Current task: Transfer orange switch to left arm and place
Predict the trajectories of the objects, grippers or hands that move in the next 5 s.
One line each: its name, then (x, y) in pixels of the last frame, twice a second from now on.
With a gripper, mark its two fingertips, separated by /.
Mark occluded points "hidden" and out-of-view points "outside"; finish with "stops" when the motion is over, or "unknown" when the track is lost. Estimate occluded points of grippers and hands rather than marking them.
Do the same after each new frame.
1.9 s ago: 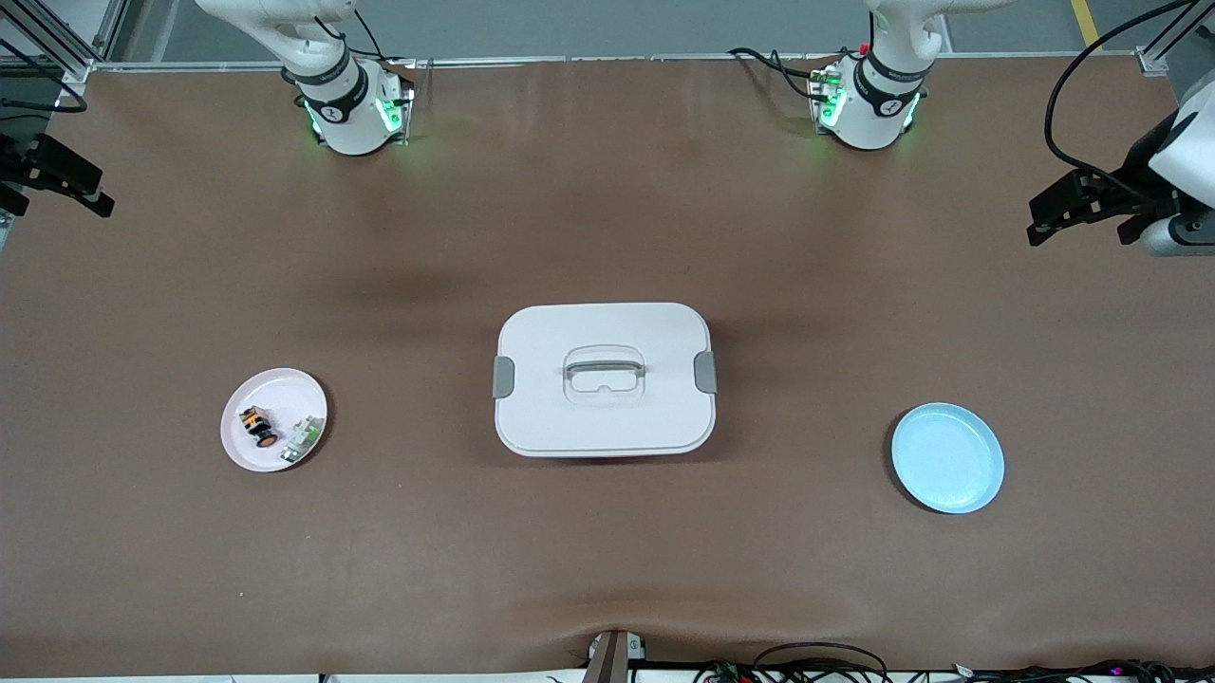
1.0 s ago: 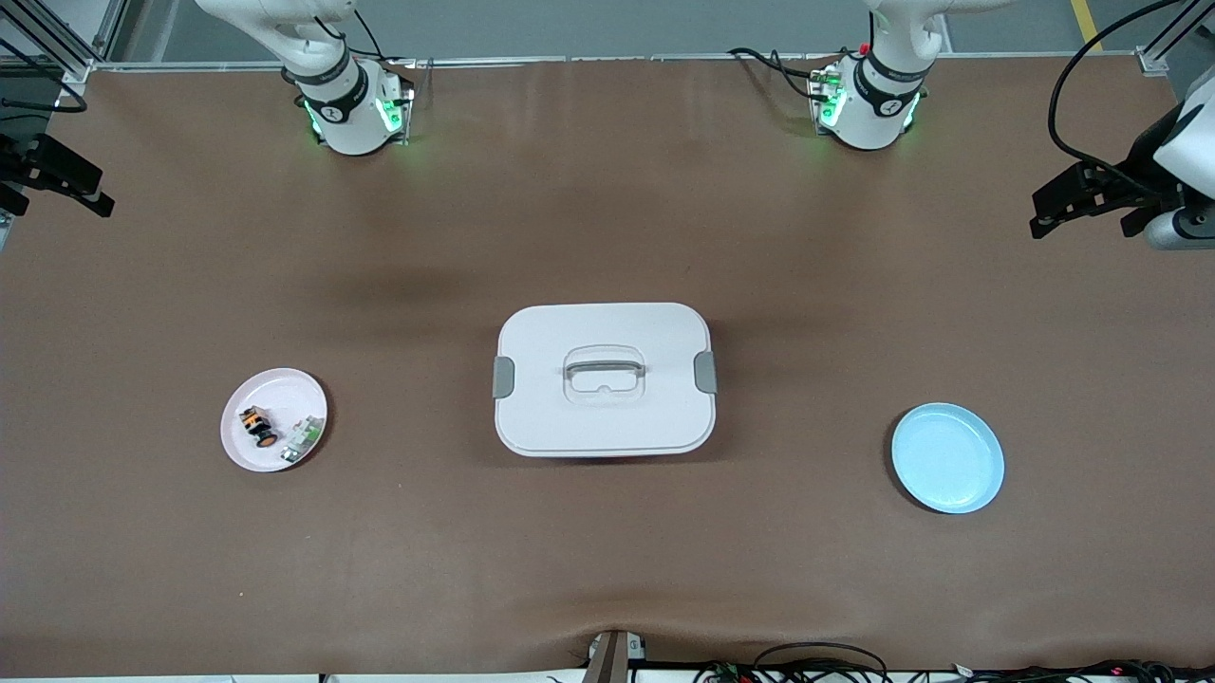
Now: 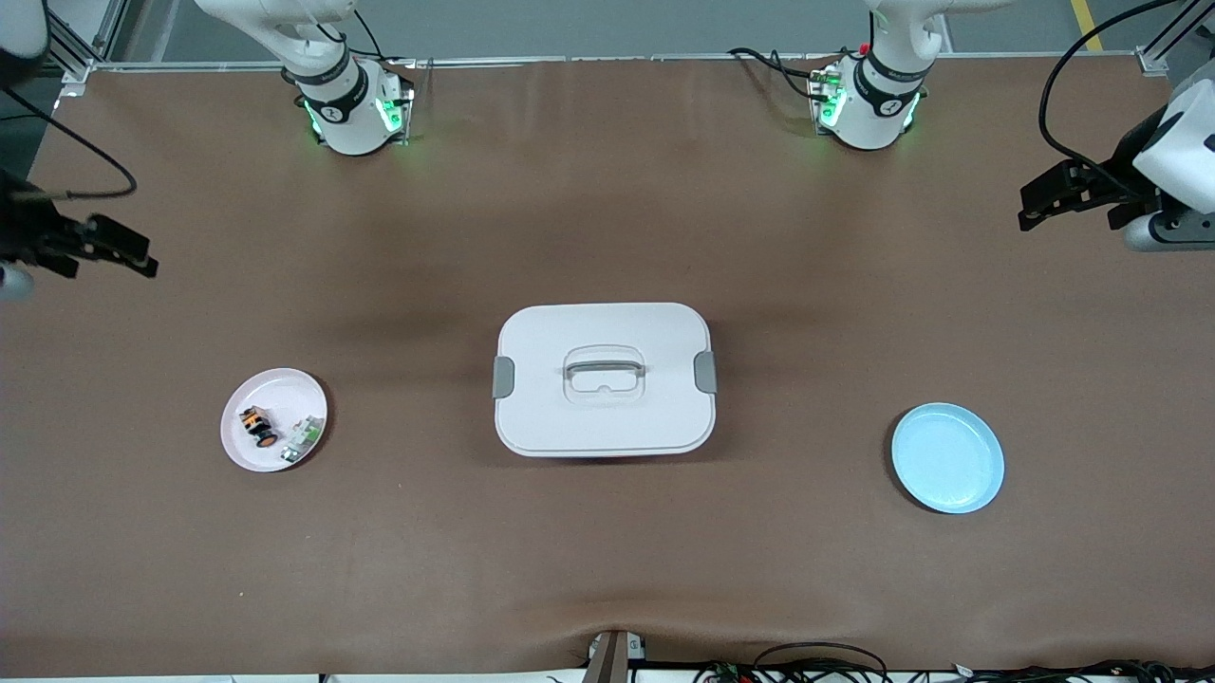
robot's left gripper: (1024, 224)/(1106, 223) (1019, 230)/(1100, 229) (1020, 234)/(1101, 232) (1027, 234)/(1109, 232) (1044, 232)/(1129, 229) (1048, 237)/(1131, 233) (1054, 243)/(1138, 238) (1051, 248)/(1134, 243) (1046, 246)/(1130, 243) (1058, 240)/(1143, 235) (1052, 237)/(1137, 233)
robot's right gripper: (80, 272)/(153, 272) (124, 323)/(186, 331) (165, 332)/(205, 369) (152, 366)/(180, 407) (194, 384)/(217, 425) (206, 401)/(229, 441) (228, 408)/(251, 447) (238, 406)/(262, 444) (242, 407)/(265, 445) stops

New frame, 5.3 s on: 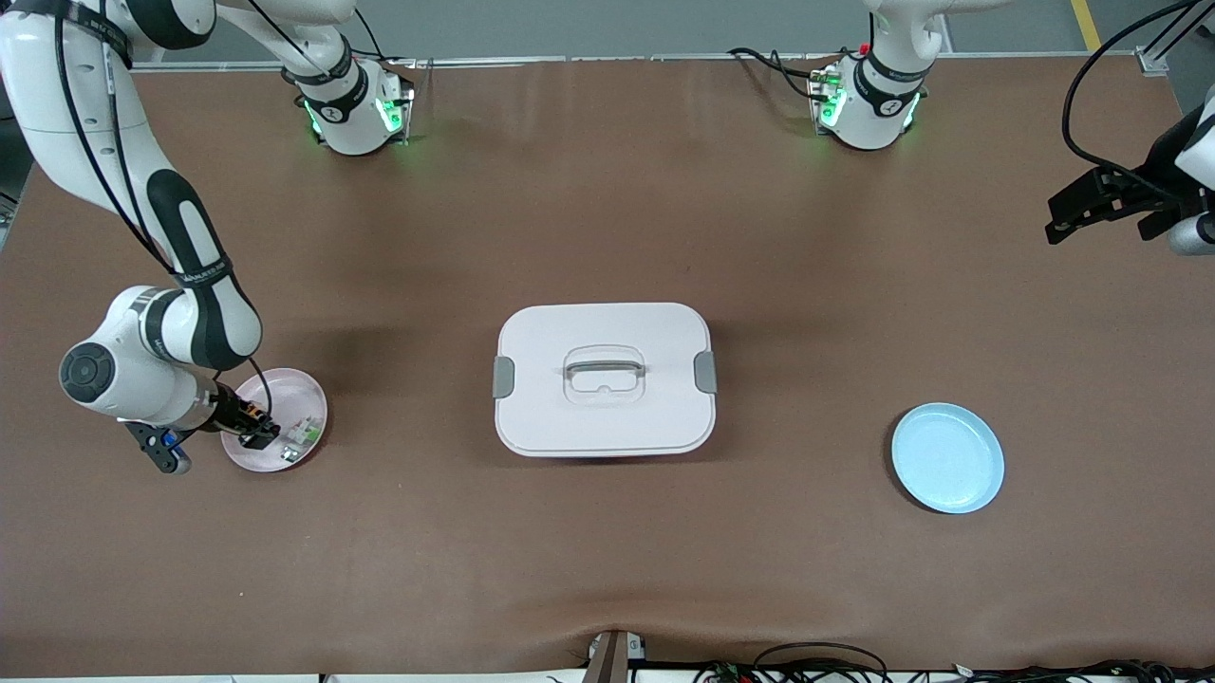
orange and black switch: (256, 425) (232, 420) (212, 400) (257, 398) (315, 399) (373, 398) (431, 371) (489, 344) (531, 326) (546, 324) (555, 325)
robot's left gripper: (1052, 237)/(1137, 233) (1065, 239)/(1149, 233) (1067, 238)/(1149, 233) (1037, 262)/(1114, 260) (986, 274)/(1058, 277) (942, 270)/(1011, 277) (832, 268)/(901, 268) (753, 262)/(823, 275) (686, 291)/(747, 307) (611, 282)/(670, 301) (587, 316)/(646, 336)
robot's right gripper: (247, 409)/(269, 435) (210, 405)/(239, 426) (178, 413)/(221, 410) (209, 421)/(248, 394) (273, 430)/(299, 389) (380, 422)/(398, 375) (496, 394)/(510, 345) (504, 369)/(521, 319) (538, 341)/(554, 290) (547, 350)/(568, 299) (553, 352)/(575, 300)

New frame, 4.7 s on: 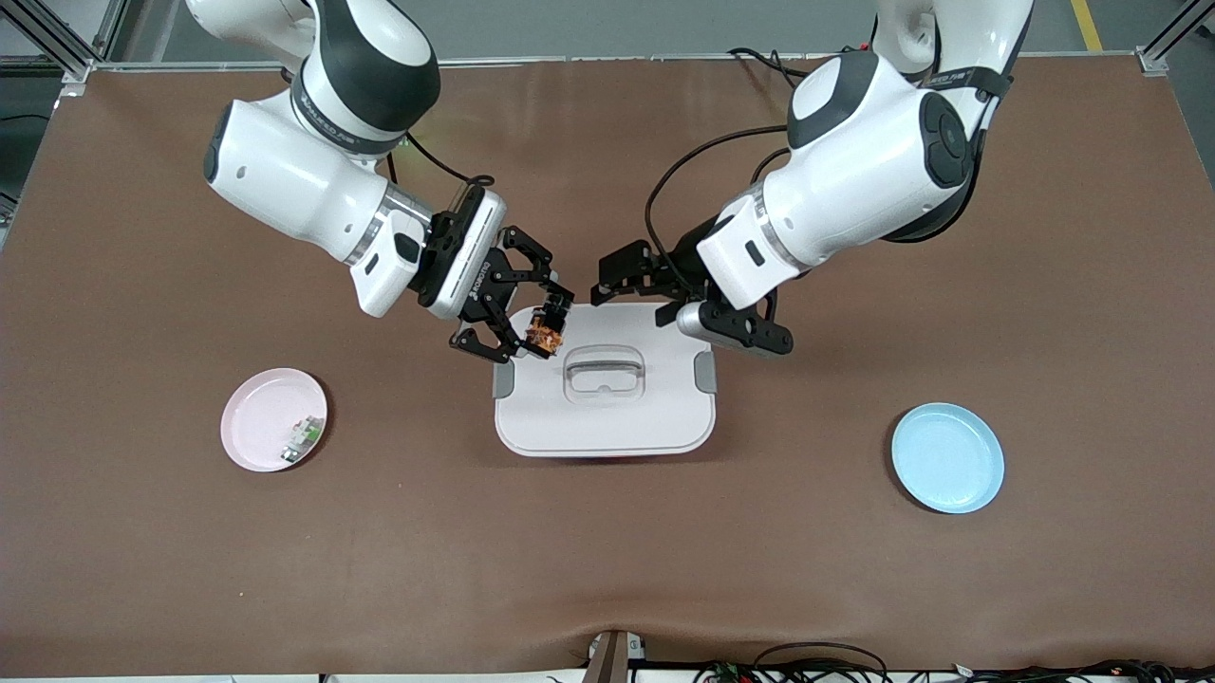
orange and black switch: (549, 326) (560, 324) (561, 326) (562, 326) (562, 326) (562, 326) (562, 326) (562, 328) (598, 354) (689, 389) (815, 407)
robot's left gripper: (595, 297)/(654, 317) (573, 321)/(631, 340) (550, 314)/(606, 331) (541, 309)/(596, 327) (545, 313)/(577, 323) (548, 315)/(573, 323) (548, 315)/(573, 323) (546, 314)/(573, 322) (574, 337)/(600, 344) (675, 380)/(701, 383) (812, 406)/(835, 401)
robot's right gripper: (548, 353)/(570, 301) (562, 348)/(584, 296) (565, 348)/(587, 296) (565, 348)/(587, 296) (565, 348)/(587, 296) (563, 349)/(585, 297) (563, 349)/(585, 297) (556, 354)/(585, 285) (555, 354)/(585, 285) (518, 338)/(545, 271) (401, 313)/(431, 252)

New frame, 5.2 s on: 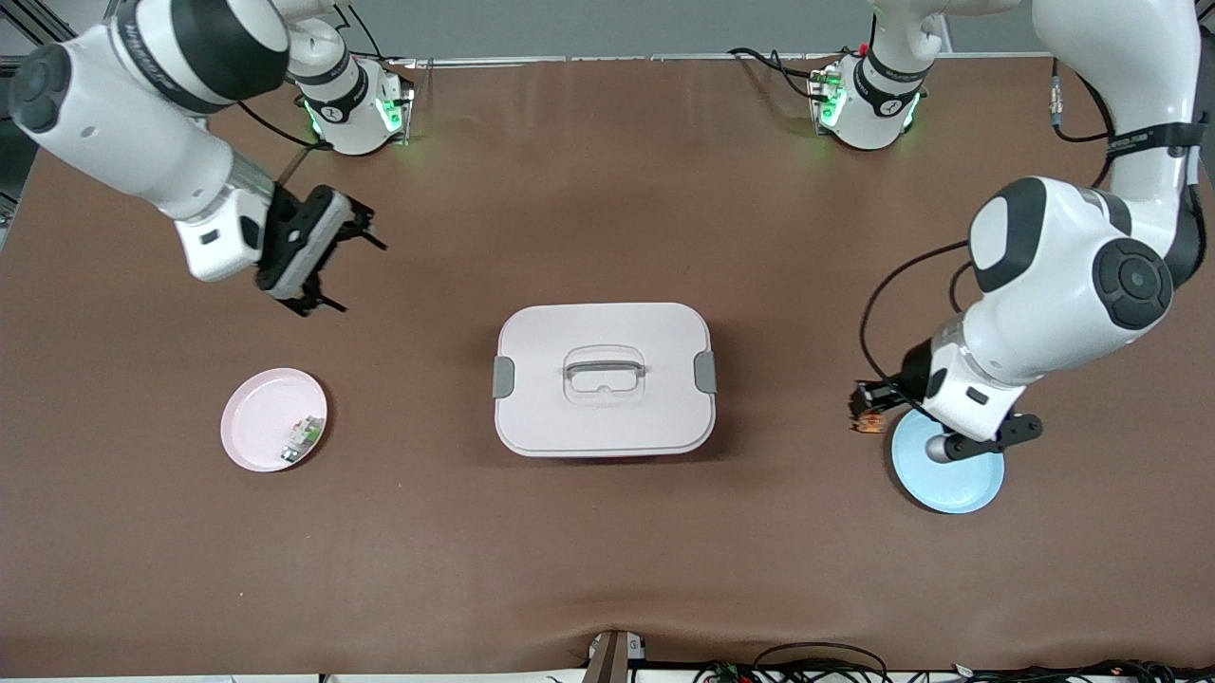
orange and black switch: (868, 414) (943, 440) (962, 460) (965, 455) (952, 448) (953, 452) (951, 463) stops
robot's left gripper: (853, 411)/(877, 405) (931, 437)/(955, 430) (951, 460)/(977, 459) (966, 447)/(989, 460) (944, 437)/(961, 455) (951, 442)/(967, 461) (950, 436)/(990, 482) (978, 399)/(1032, 438) (987, 355)/(1053, 373) (1016, 306)/(1091, 309) (1048, 269)/(1128, 270)
robot's right gripper: (346, 305)/(382, 249) (237, 277)/(294, 245) (116, 246)/(186, 239) (22, 248)/(105, 245) (60, 266)/(138, 262) (78, 244)/(154, 241) (62, 241)/(138, 239) (52, 227)/(130, 225) (66, 205)/(141, 203) (59, 200)/(136, 197) (59, 194)/(135, 193)

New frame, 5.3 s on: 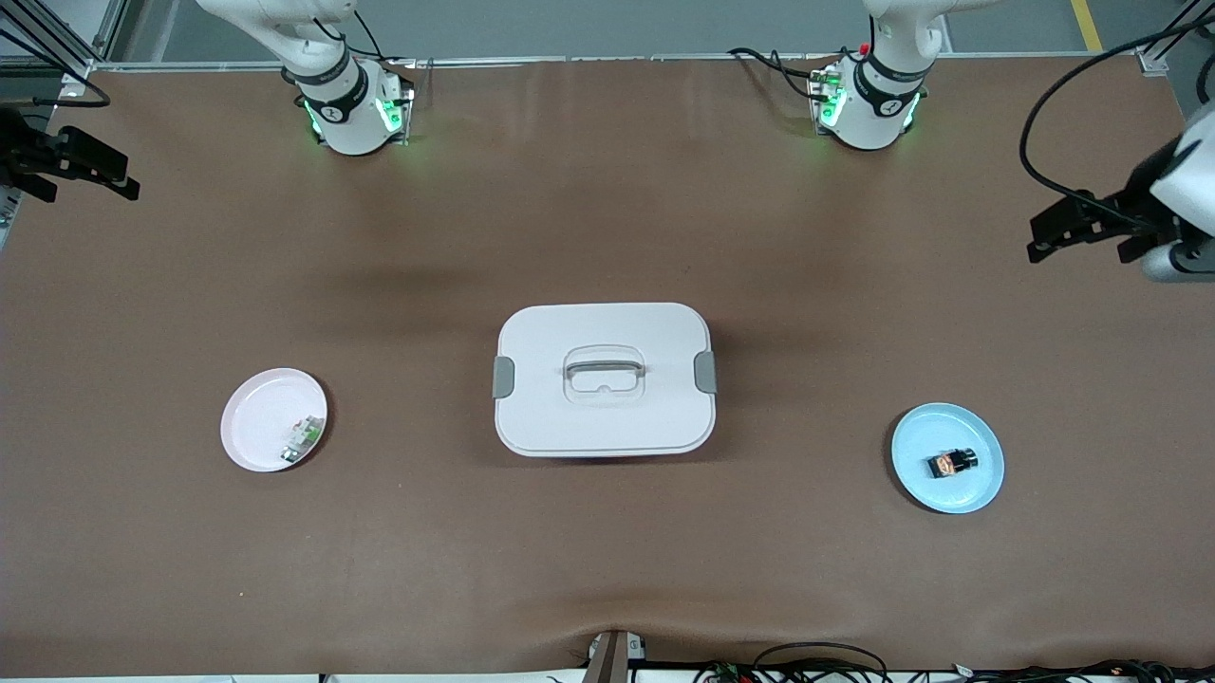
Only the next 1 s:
robot's left gripper: (1033, 255)/(1116, 255) (1027, 225)/(1110, 217) (1024, 216)/(1107, 208)

